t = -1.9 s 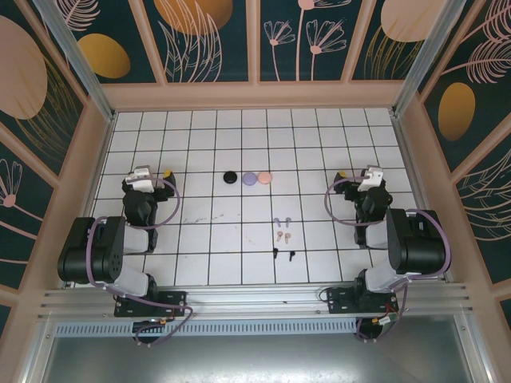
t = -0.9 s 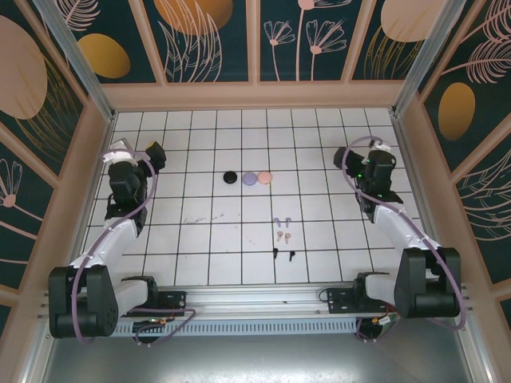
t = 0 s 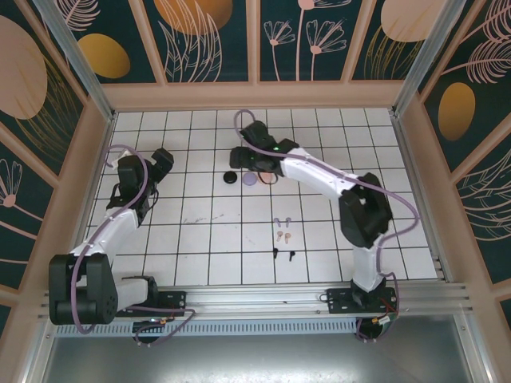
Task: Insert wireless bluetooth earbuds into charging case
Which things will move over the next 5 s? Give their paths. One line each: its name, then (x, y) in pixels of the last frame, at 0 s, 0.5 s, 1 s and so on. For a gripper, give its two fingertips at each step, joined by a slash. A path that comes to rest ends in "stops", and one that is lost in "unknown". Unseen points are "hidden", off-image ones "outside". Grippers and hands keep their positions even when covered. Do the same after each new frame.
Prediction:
robot's left gripper: (148, 173)/(164, 154) (145, 176)/(159, 154) (144, 174)/(159, 153) (144, 174)/(159, 153) (144, 175)/(159, 153) (145, 175)/(159, 153) (146, 174)/(160, 153) (154, 171)/(167, 150) (174, 172)/(187, 156) (196, 174)/(206, 167) (219, 178)/(227, 174)
robot's right gripper: (236, 157)/(258, 158) (219, 159)/(239, 158) (217, 168)/(236, 161) (219, 176)/(236, 168) (222, 177)/(237, 170) (222, 178)/(236, 171) (222, 176)/(233, 171) (222, 171)/(233, 168) (236, 144)/(248, 147) (244, 152)/(253, 160) (234, 153)/(243, 162)

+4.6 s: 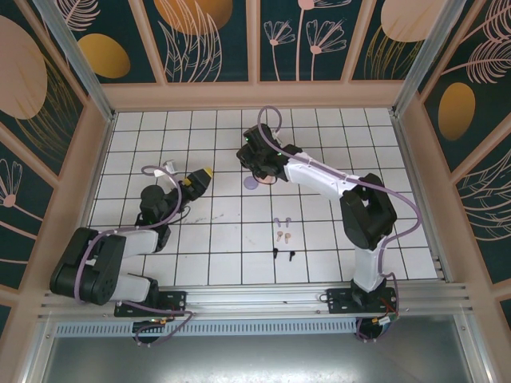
black round charging case: hidden hidden hidden hidden hidden (230, 164) (234, 163) (247, 165) (251, 172) stops
robot's left gripper: (201, 175)/(211, 170) (222, 176)/(230, 173) (228, 174)/(235, 171) (228, 169)/(234, 167) (231, 166)/(233, 165) (231, 165)/(232, 164) (232, 169)/(234, 168) (246, 169)/(247, 169) (250, 175)/(251, 176) (250, 176)/(251, 177) (249, 173)/(249, 173)
robot's right gripper: (242, 152)/(251, 160) (234, 153)/(243, 162) (231, 155)/(240, 163) (228, 156)/(237, 164) (227, 154)/(236, 163) (225, 151)/(238, 163) (242, 135)/(260, 150) (270, 165)/(287, 165) (261, 177)/(274, 172) (255, 170)/(266, 165) (264, 165)/(275, 163)

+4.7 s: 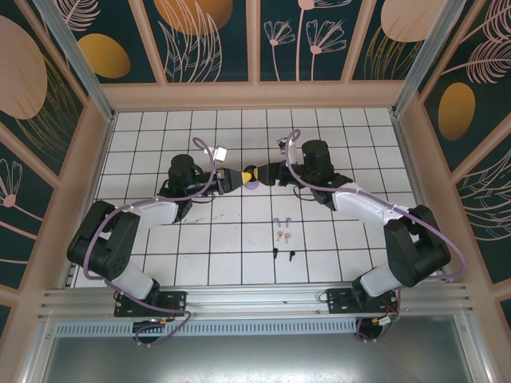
black round charging case: (251, 172) (251, 172) (253, 173) (253, 174) (255, 175) (261, 168) (268, 159) (274, 160) (273, 168) (263, 176) (259, 176)
robot's left gripper: (249, 176)/(250, 176) (249, 173)/(249, 173) (250, 177)/(251, 177) (251, 178)/(252, 179) (253, 178)/(254, 179) (254, 178)/(255, 179) (246, 164)/(258, 171) (235, 148)/(255, 157) (252, 167)/(260, 176) (257, 176)/(261, 183) (257, 181)/(260, 186)
robot's right gripper: (256, 168)/(267, 164) (265, 167)/(276, 165) (261, 171)/(269, 167) (261, 173)/(266, 170) (260, 174)/(263, 172) (261, 173)/(262, 173) (275, 158)/(275, 158) (284, 156)/(284, 156) (283, 162)/(283, 162) (267, 169)/(267, 169) (264, 172)/(264, 172)

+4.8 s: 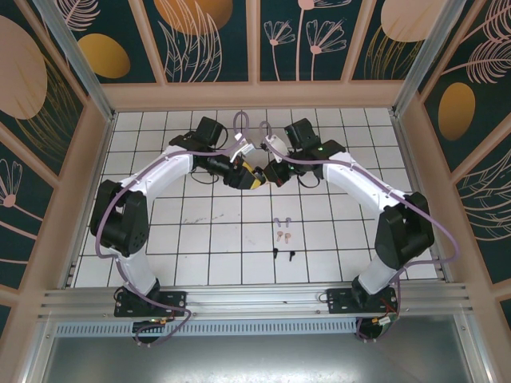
black round charging case: (259, 176) (259, 177) (259, 178) (259, 177) (255, 171) (242, 164) (224, 157) (210, 151) stops
robot's left gripper: (257, 178)/(260, 185) (257, 182)/(259, 185) (257, 182)/(259, 186) (258, 182)/(259, 184) (256, 175)/(258, 177) (242, 165)/(244, 167) (221, 157)/(224, 159) (211, 155)/(214, 156) stops
robot's right gripper: (264, 171)/(264, 171) (264, 173)/(264, 173) (264, 173)/(264, 173) (264, 173)/(264, 172) (280, 160)/(291, 154) (275, 206)/(289, 204) (262, 230)/(276, 230) (266, 243)/(278, 243) (269, 242)/(278, 243) stops

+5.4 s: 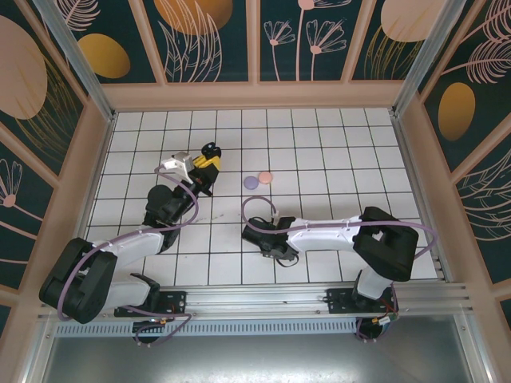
black round charging case: (211, 152) (212, 152) (216, 153) (227, 158) (245, 163) (254, 164) (256, 164) stops
robot's left gripper: (213, 156)/(216, 157) (214, 156)/(217, 157) (217, 157)/(220, 158) (227, 163)/(230, 166) (246, 167)/(249, 171) (254, 168)/(257, 172) (255, 167)/(258, 171) (256, 167)/(259, 171) stops
robot's right gripper: (270, 246)/(277, 246) (271, 246)/(275, 246) (271, 238)/(274, 238) (280, 183)/(283, 183) (269, 144)/(273, 143) (259, 149)/(262, 148) (257, 151)/(259, 150) (258, 153)/(259, 152) (257, 151)/(259, 150) (259, 156)/(260, 155) (256, 160)/(258, 159)

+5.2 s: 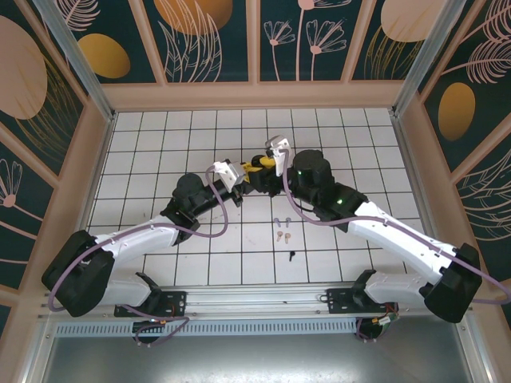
black round charging case: (259, 164) (254, 163) (250, 162) (246, 161) stops
robot's left gripper: (259, 168)/(262, 172) (253, 164)/(256, 168) (248, 161)/(252, 165) (244, 166)/(248, 169) stops
robot's right gripper: (249, 166)/(261, 157) (273, 149)/(294, 145) (290, 200)/(307, 205) (283, 240)/(298, 246) (288, 247)/(300, 252) (286, 249)/(297, 252) (288, 250)/(296, 252) (289, 250)/(296, 252) (289, 251)/(295, 253) (289, 250)/(294, 252) (281, 227)/(285, 228)

